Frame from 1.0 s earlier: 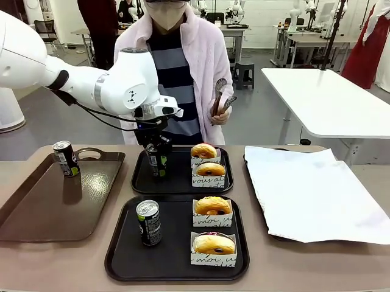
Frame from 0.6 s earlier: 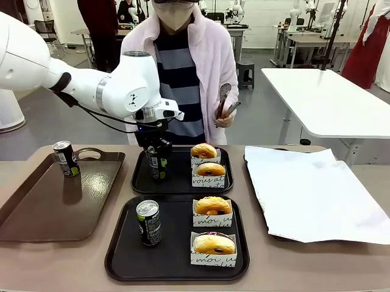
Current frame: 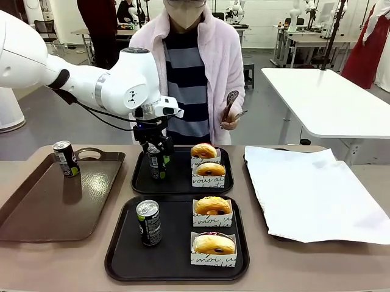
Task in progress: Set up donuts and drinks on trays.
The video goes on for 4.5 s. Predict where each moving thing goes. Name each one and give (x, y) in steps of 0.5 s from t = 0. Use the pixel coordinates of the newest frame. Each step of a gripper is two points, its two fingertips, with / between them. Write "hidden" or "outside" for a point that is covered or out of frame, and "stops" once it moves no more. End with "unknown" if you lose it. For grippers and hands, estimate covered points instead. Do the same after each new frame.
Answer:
robot's left gripper: (166, 162)/(148, 152) (161, 153)/(140, 145) (144, 153)/(120, 147) (147, 152)/(123, 146) (98, 151)/(71, 146) (80, 152)/(51, 147) (80, 149)/(51, 148) (45, 133)/(25, 151) (12, 149)/(5, 173) outside

